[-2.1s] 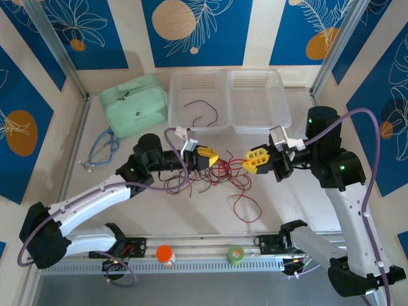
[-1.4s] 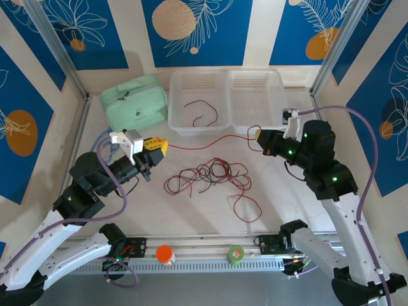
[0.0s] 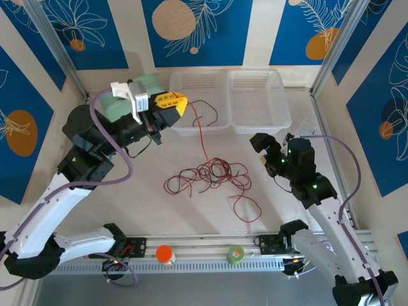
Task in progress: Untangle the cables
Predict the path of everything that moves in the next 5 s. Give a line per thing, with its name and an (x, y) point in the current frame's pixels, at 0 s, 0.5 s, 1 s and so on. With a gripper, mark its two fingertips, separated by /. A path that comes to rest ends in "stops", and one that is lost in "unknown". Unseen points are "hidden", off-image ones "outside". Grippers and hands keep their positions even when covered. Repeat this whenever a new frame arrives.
red cable: (203, 147) (201, 139) (206, 130) (230, 111) (230, 108) (229, 108) (228, 108) (225, 109) (221, 110) (222, 108) (249, 85)
robot's left gripper: (185, 97)/(185, 97) (191, 88)/(191, 88) (189, 75)/(189, 75) (219, 45)/(219, 45) (218, 44)/(218, 44) (217, 44)/(217, 44) (213, 43)/(213, 43) (208, 41)/(209, 41) (154, 56)/(154, 56) (149, 69)/(149, 69) (175, 81)/(200, 96)
robot's right gripper: (252, 139)/(262, 156) (222, 183)/(236, 164) (216, 179)/(230, 158) (237, 177)/(256, 163) (235, 148)/(259, 130) (228, 157)/(244, 135) (230, 150)/(250, 130) (240, 137)/(240, 137) (259, 132)/(260, 132) (266, 126)/(267, 126) (279, 78)/(280, 77)

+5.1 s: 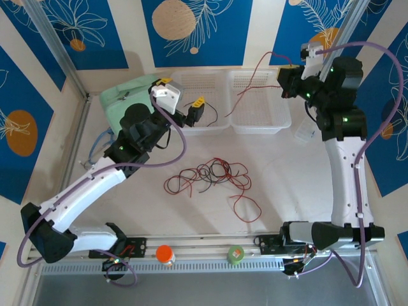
red cable: (258, 80) (261, 76) (261, 78) (256, 101) stops
black cable: (189, 178) (189, 178) (189, 178) (189, 178) (189, 178) (189, 178) (189, 178) (189, 178) (188, 175) (188, 166) (188, 158)
red cable: (186, 181) (186, 181) (186, 181) (186, 181) (186, 181) (186, 181) (186, 181) (186, 181) (186, 181) (188, 178) (191, 175)
robot's left gripper: (173, 81)/(200, 96) (155, 110)/(181, 122) (131, 138)/(155, 146) (136, 147)/(160, 153) (142, 152)/(166, 155) (147, 163)/(167, 163) (163, 180)/(169, 179) (167, 184)/(171, 183) (168, 182)/(168, 182) (173, 151)/(173, 151) (173, 148)/(173, 148)
robot's right gripper: (280, 69)/(281, 69) (282, 58)/(283, 58) (285, 68)/(285, 68) (265, 104)/(266, 104) (261, 97)/(276, 100) (265, 85)/(281, 87) (250, 128)/(263, 127) (248, 148)/(258, 148) (247, 151)/(256, 152) (226, 159)/(236, 160) (200, 173)/(207, 169)

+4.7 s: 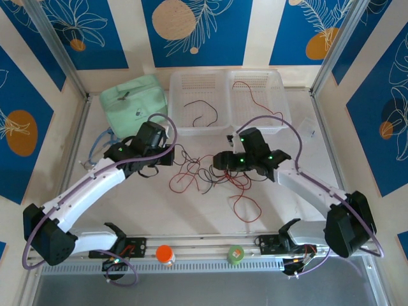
black cable: (188, 161) (189, 156) (189, 155) (189, 155) (189, 155) (189, 154) (196, 145) (209, 134) (217, 126) stops
red cable: (189, 177) (193, 174) (193, 173) (193, 173) (193, 173) (193, 173) (195, 172) (198, 172) stops
robot's left gripper: (172, 153)/(172, 153) (174, 146)/(174, 146) (173, 145)/(173, 145) (173, 145)/(173, 145) (173, 145)/(173, 145) (172, 145)/(172, 145) (172, 156)/(172, 156) (169, 154)/(186, 160) (196, 166)/(211, 179) (204, 145)/(222, 156) (188, 144)/(189, 144)
robot's right gripper: (214, 163)/(223, 163) (200, 172)/(208, 166) (203, 158)/(211, 153) (198, 156)/(205, 154) (197, 153)/(202, 153) (198, 148)/(198, 148) (232, 97)/(232, 97) (242, 79)/(242, 79) (242, 67)/(242, 67) (242, 72)/(242, 72) (269, 74)/(269, 74)

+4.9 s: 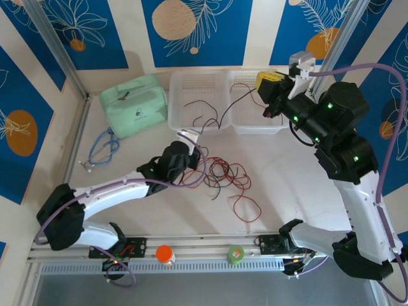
black cable: (218, 123) (221, 126) (222, 133) (210, 164) (211, 172) (212, 172) (212, 172) (216, 164) (222, 155) (236, 136) (236, 135)
robot's left gripper: (196, 144)/(196, 144) (180, 143)/(181, 143) (184, 151)/(185, 151) (144, 168)/(158, 170) (148, 167)/(170, 171) (159, 176)/(175, 180) (173, 164)/(185, 168) (176, 167)/(177, 167) (163, 160)/(163, 160) (146, 159)/(146, 159) (143, 156)/(143, 156)
robot's right gripper: (260, 74)/(260, 74) (298, 75)/(298, 75) (296, 82)/(297, 82) (260, 117)/(261, 117) (258, 132)/(258, 132) (258, 130)/(258, 130) (257, 131)/(257, 131) (257, 131)/(257, 130) (280, 124)/(281, 124) (336, 110)/(337, 110) (334, 114)/(335, 114)

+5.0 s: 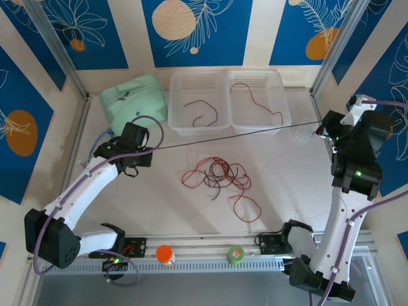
black cable: (236, 135) (226, 121) (217, 107) (207, 98) (203, 104) (200, 108) (198, 109) stops
red cable: (200, 172) (200, 172) (200, 172) (200, 172) (200, 172) (200, 172) (200, 172) (200, 172) (200, 172) (199, 167) (198, 160)
robot's left gripper: (143, 156)/(143, 156) (149, 124)/(149, 124) (172, 100)/(172, 100) (187, 92)/(187, 92) (185, 99)/(199, 101) (166, 95)/(184, 99) (154, 126)/(171, 130) (187, 164)/(201, 173) (202, 170)/(211, 176) (211, 167)/(211, 167) (208, 134)/(208, 135)
robot's right gripper: (334, 113)/(334, 114) (294, 93)/(295, 93) (246, 63)/(246, 63) (218, 60)/(218, 60) (202, 89)/(202, 89) (197, 90)/(204, 90) (196, 89)/(205, 87) (225, 121)/(235, 119) (246, 156)/(255, 156) (247, 159)/(255, 159) (242, 161)/(249, 162)

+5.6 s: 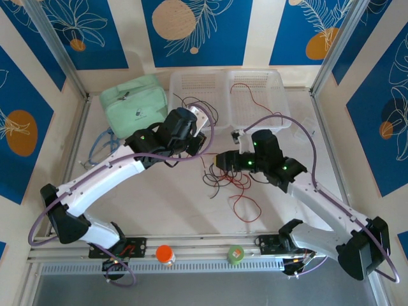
red cable: (196, 152) (193, 152) (193, 152) (194, 150) (198, 144) (204, 140) (228, 119) (252, 101) (256, 105) (260, 109) (262, 112)
robot's left gripper: (199, 134)/(199, 134) (200, 134)/(200, 134) (202, 133)/(202, 133) (198, 134)/(198, 134) (193, 148)/(193, 148) (194, 146)/(194, 146) (226, 111)/(226, 111) (253, 86)/(253, 86) (241, 87)/(261, 98) (218, 90)/(240, 105) (166, 133)/(190, 145)
robot's right gripper: (215, 159)/(223, 157) (200, 144)/(206, 141) (189, 144)/(194, 141) (197, 137)/(198, 136) (224, 118)/(224, 118) (238, 112)/(238, 112) (267, 80)/(267, 79) (282, 79)/(283, 79) (284, 94)/(285, 94) (274, 99)/(276, 99) (263, 106)/(275, 104)

